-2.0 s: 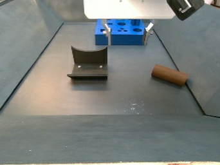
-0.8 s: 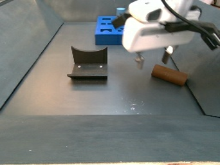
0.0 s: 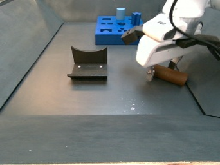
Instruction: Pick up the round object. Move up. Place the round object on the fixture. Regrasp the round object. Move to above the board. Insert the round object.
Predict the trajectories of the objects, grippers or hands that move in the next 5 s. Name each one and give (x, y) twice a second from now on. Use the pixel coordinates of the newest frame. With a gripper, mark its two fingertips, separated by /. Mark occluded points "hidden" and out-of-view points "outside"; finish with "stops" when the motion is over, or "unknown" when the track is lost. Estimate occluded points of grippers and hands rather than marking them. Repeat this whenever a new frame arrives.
brown cylinder: (169, 75) (168, 77) (165, 76) (168, 70) (170, 65) (174, 54) (180, 41) (173, 29) (165, 18) (150, 14) (136, 15)
gripper: (151, 79)/(168, 72) (156, 77)/(164, 73) (154, 75)/(162, 72) (156, 73)/(164, 70) (158, 63)/(167, 61) (161, 53)/(170, 50) (165, 39)/(175, 37) (167, 23)/(178, 21) (152, 17)/(164, 17) (137, 15)/(150, 16) (125, 15)/(138, 16)

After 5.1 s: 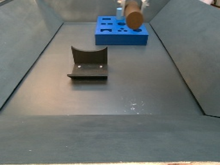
brown cylinder: (133, 15) (119, 17) (106, 18) (97, 20) (92, 22) (89, 33) (89, 50) (89, 58) stops
gripper: (122, 15)/(135, 17) (110, 16)/(123, 17) (97, 15)/(110, 17) (86, 15)/(100, 16) (81, 14)/(94, 15) (83, 30)/(95, 30) (83, 50)/(94, 50) (83, 54)/(94, 54) (74, 46)/(100, 46) (71, 27)/(99, 27) (72, 5)/(100, 4)

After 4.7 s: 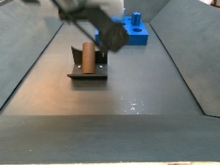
gripper: (70, 20)/(99, 20) (72, 3)/(101, 2) (72, 5)/(100, 2) (73, 6)/(101, 3) (73, 7)/(101, 3) (73, 8)/(101, 4) (72, 8)/(101, 4) (72, 7)/(102, 4) (72, 6)/(102, 4) stops

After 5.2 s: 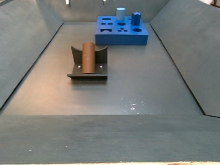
brown cylinder: (89, 58) (89, 58) (89, 58) (89, 58) (90, 58) (92, 47) (94, 32) (95, 14) (98, 1) hidden hidden
gripper: (72, 8)/(103, 6) (77, 32)/(105, 29) (78, 48)/(104, 46) (78, 56)/(103, 54) (85, 55)/(96, 55) (87, 44)/(99, 43) (88, 27)/(101, 26) (88, 7)/(103, 6) outside outside outside

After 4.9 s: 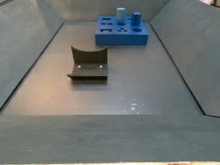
brown cylinder: hidden hidden hidden hidden hidden hidden (121, 1) (123, 3) (123, 9) (123, 14) (123, 16)
gripper: outside outside outside outside outside outside outside outside (119, 6)/(127, 7) (119, 11)/(127, 11) (119, 14)/(126, 14)

